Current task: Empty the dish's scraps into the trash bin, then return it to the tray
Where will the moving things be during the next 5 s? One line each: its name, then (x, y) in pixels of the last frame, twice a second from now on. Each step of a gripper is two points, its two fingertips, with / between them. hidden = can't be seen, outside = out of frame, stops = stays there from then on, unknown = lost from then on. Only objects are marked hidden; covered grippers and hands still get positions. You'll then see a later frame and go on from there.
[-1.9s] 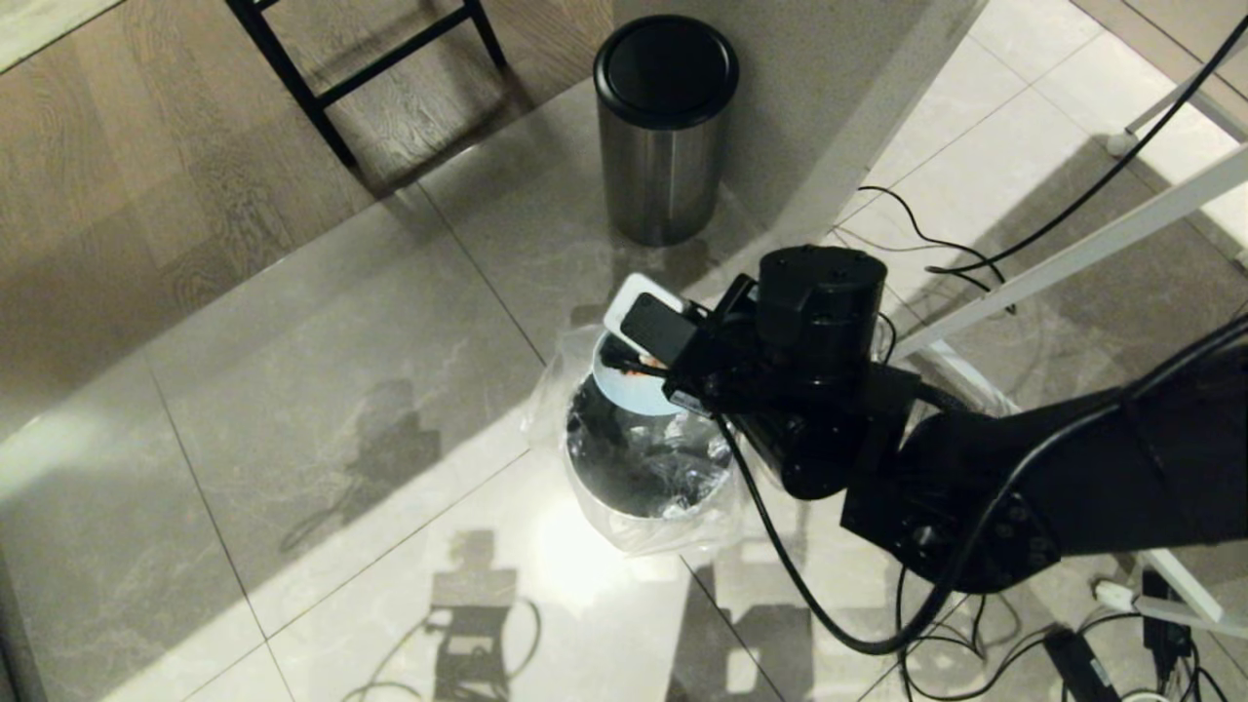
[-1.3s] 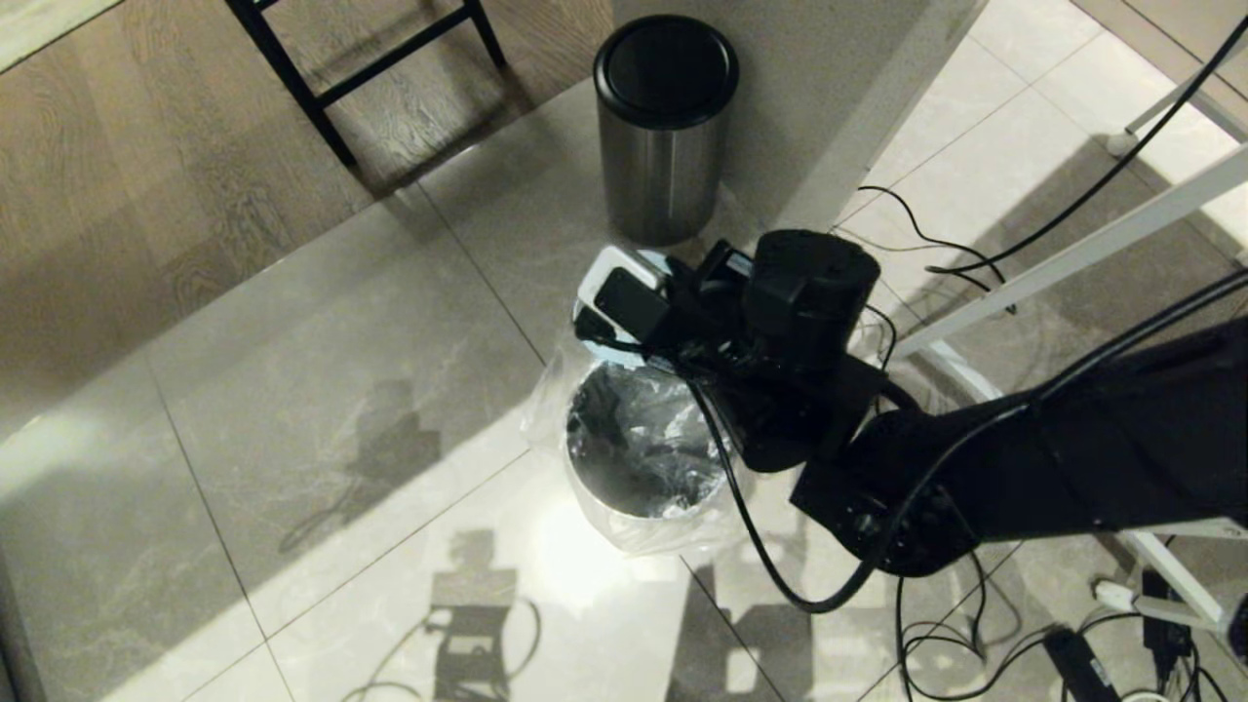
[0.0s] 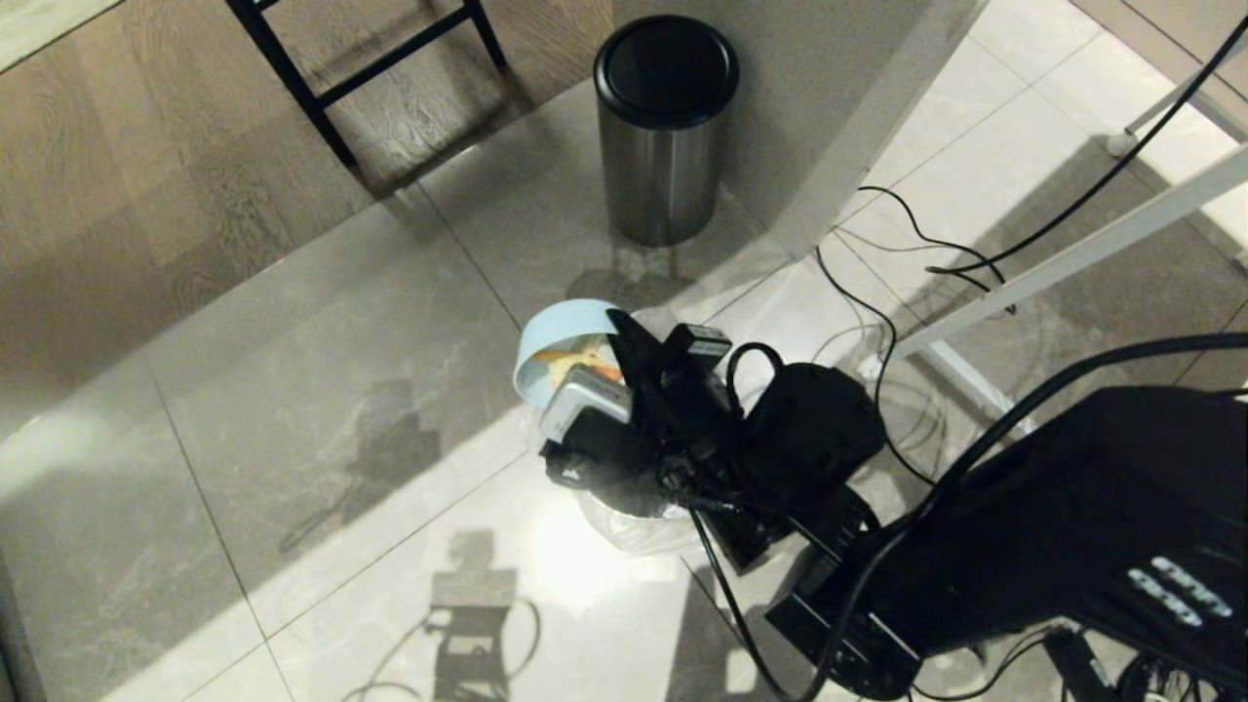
light blue bowl: (575, 357) (577, 410) (588, 397) (600, 379) (612, 361) (585, 381) (589, 371) (595, 360) (598, 354) (613, 345) (634, 307)
carrot and vegetable scraps: (583, 369) (585, 420) (595, 409) (606, 394) (616, 378) (592, 400) (599, 391) (606, 382) hidden (664, 430) (667, 437)
robot's right gripper: (606, 317)/(608, 314) (600, 372)/(601, 369) (632, 362)/(633, 358) (654, 343)/(656, 340) (643, 318)/(645, 315) (614, 332)/(616, 329) (632, 325)/(634, 321) (627, 298)/(628, 294) (624, 304)/(625, 300) (644, 298)/(645, 294) (654, 288)/(656, 284)

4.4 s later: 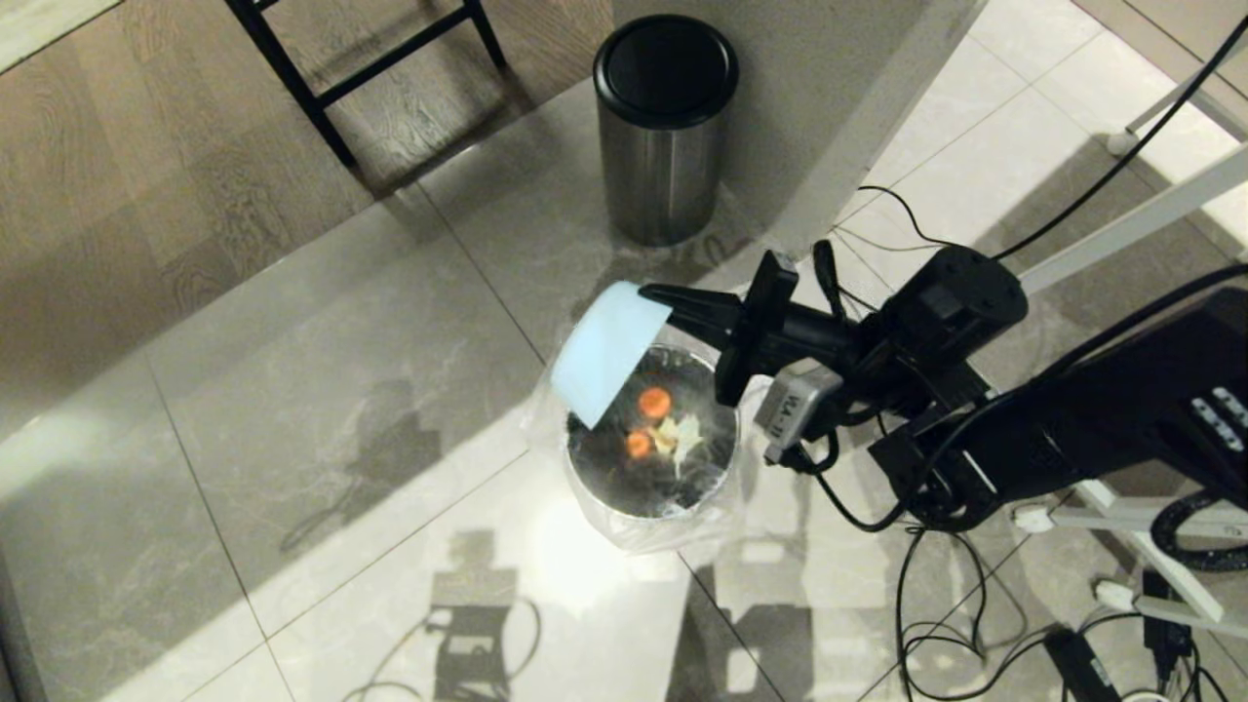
light blue bowl: (608, 353) (630, 315) (651, 277) (672, 240) (689, 240) (721, 280) (817, 361) (903, 451) (988, 544) (1071, 643) (1134, 674)
robot's right gripper: (639, 295)/(640, 291) (652, 294)/(653, 290) (685, 237)/(687, 233) (719, 202)/(723, 200) (740, 209)/(744, 207) (763, 253)/(766, 251) (869, 351)/(872, 350) (970, 427)/(974, 427) (1058, 552)/(1063, 553) (1154, 669)/(1159, 669) outside

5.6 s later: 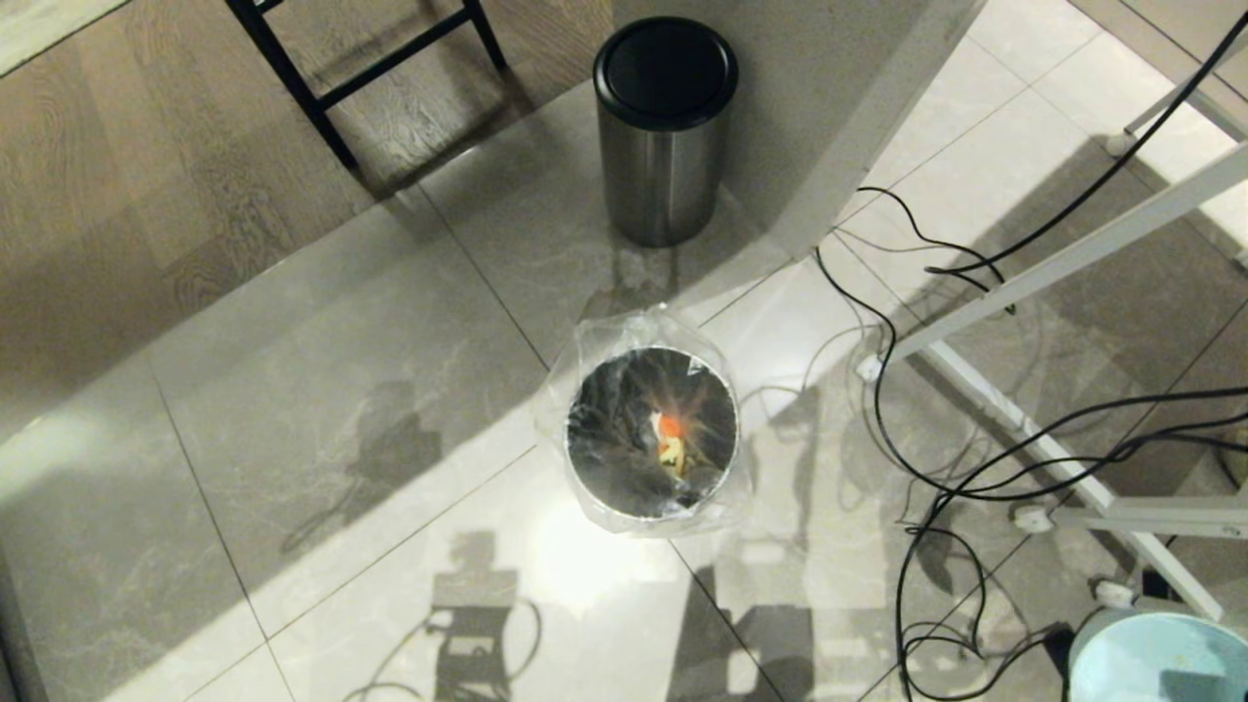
light blue bowl: (1164, 682) (1182, 677) (1186, 698) (1201, 698) stops
carrot and vegetable scraps: (671, 443) (671, 443) (671, 443) (671, 443) (671, 443) (671, 443) (671, 443) (671, 449) (671, 468) (669, 491) (669, 513)

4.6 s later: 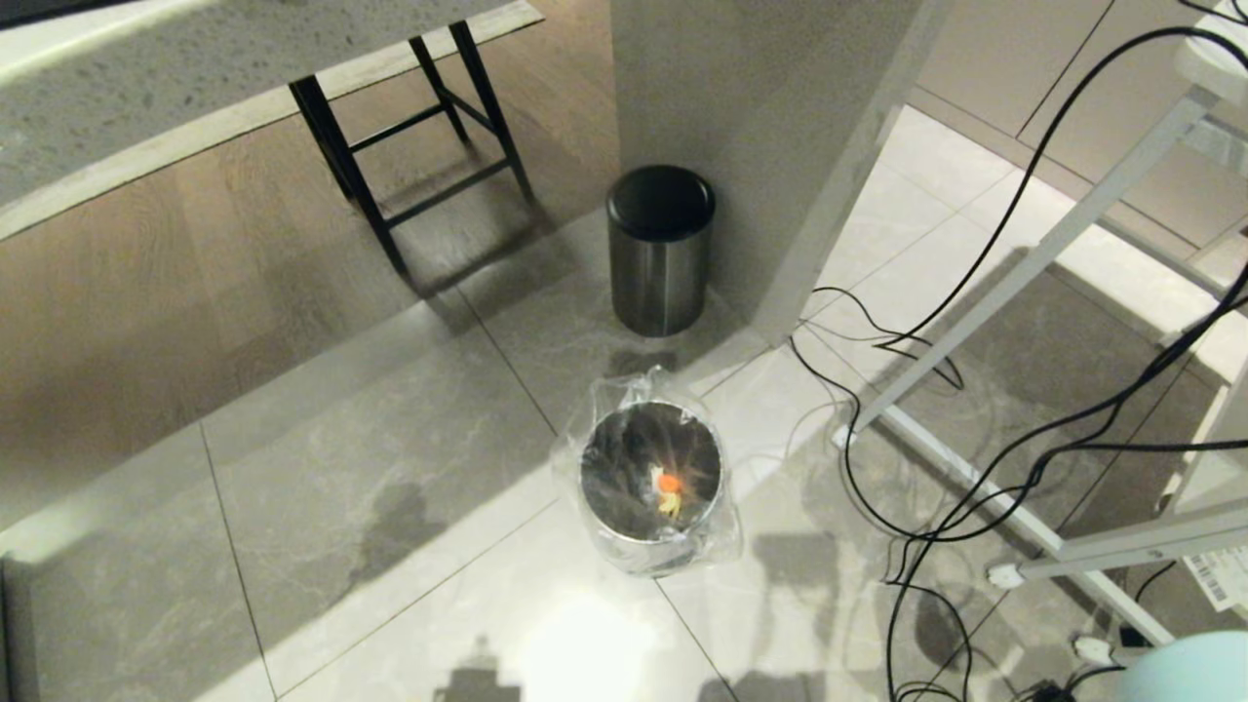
carrot and vegetable scraps: (669, 495) (669, 517) (667, 539) (665, 562) (663, 579) (663, 579) (665, 584) (665, 585) (716, 588) (820, 622) (916, 655)

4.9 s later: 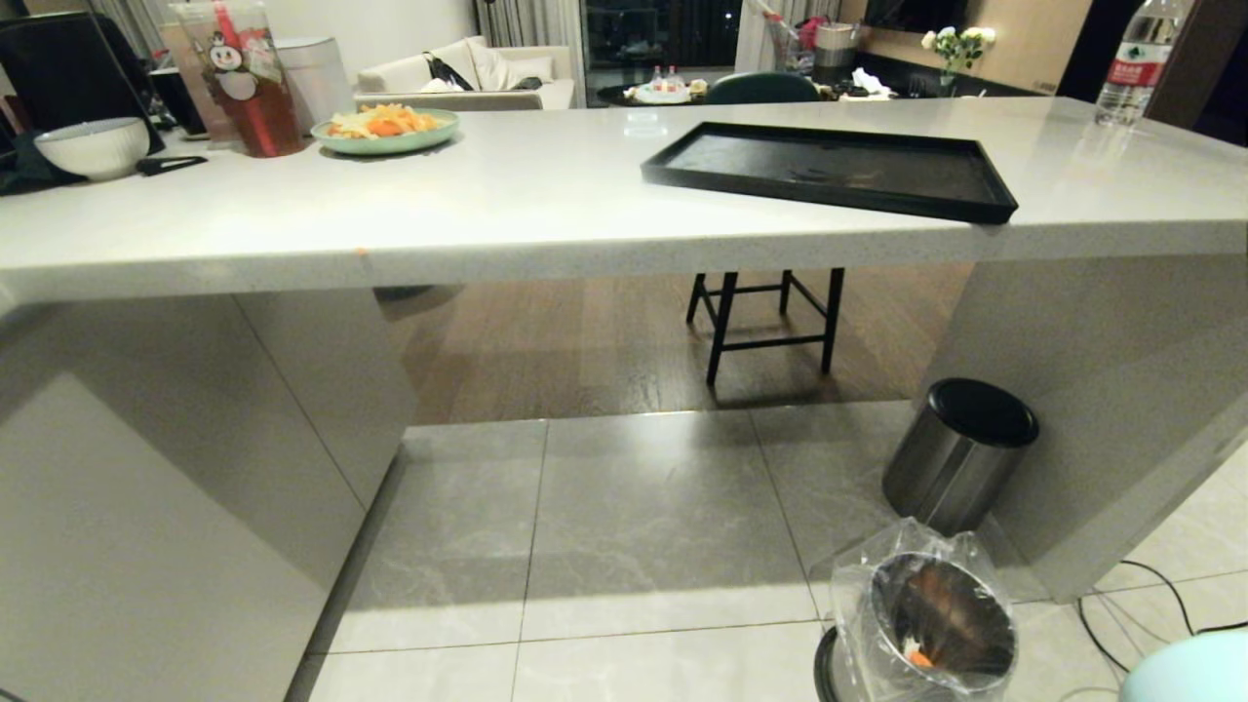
carrot and vegetable scraps: (917, 655) (915, 653) (915, 653) (915, 653) (906, 667) (893, 685) (883, 696) hidden hidden hidden hidden

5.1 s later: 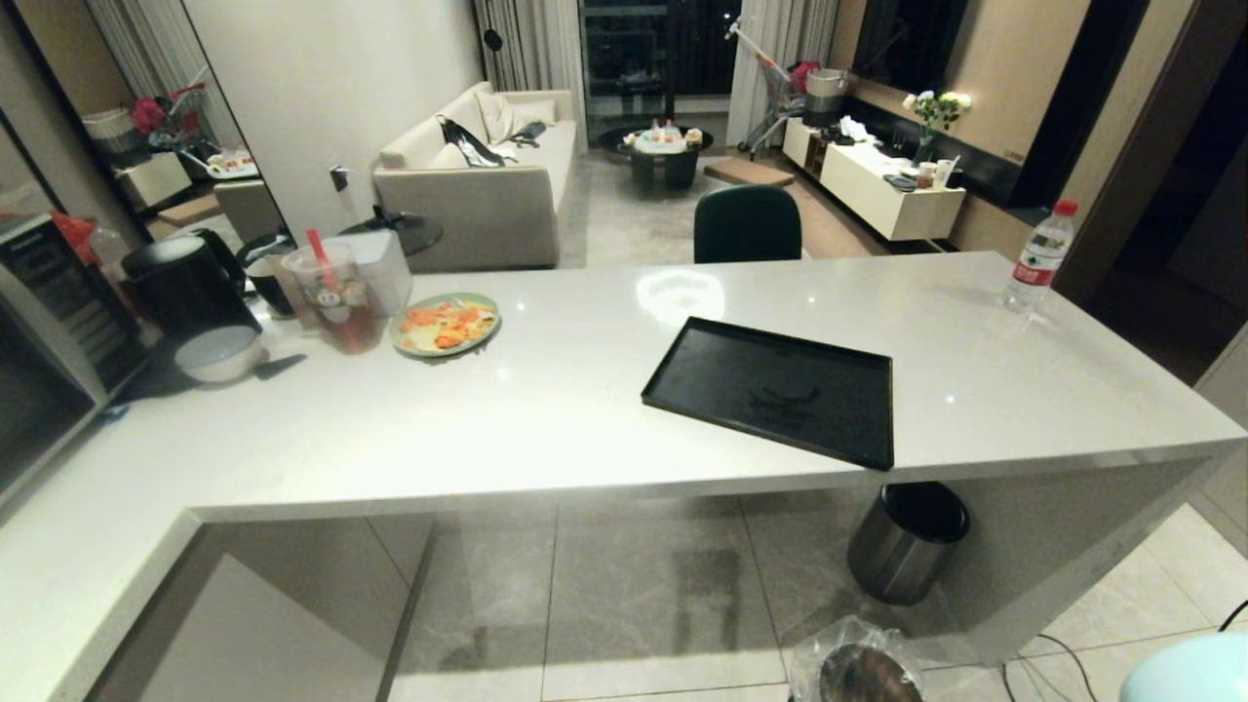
light blue bowl: (1205, 698) (1205, 698) (1205, 698) (1205, 698) (1205, 698) (1206, 698) (1224, 700) (1182, 657) (1022, 525) (898, 488) (810, 480)
robot's right gripper: outside outside outside outside outside outside outside outside (1091, 565)/(1094, 567) (884, 484)/(886, 486) (848, 519)/(850, 522)

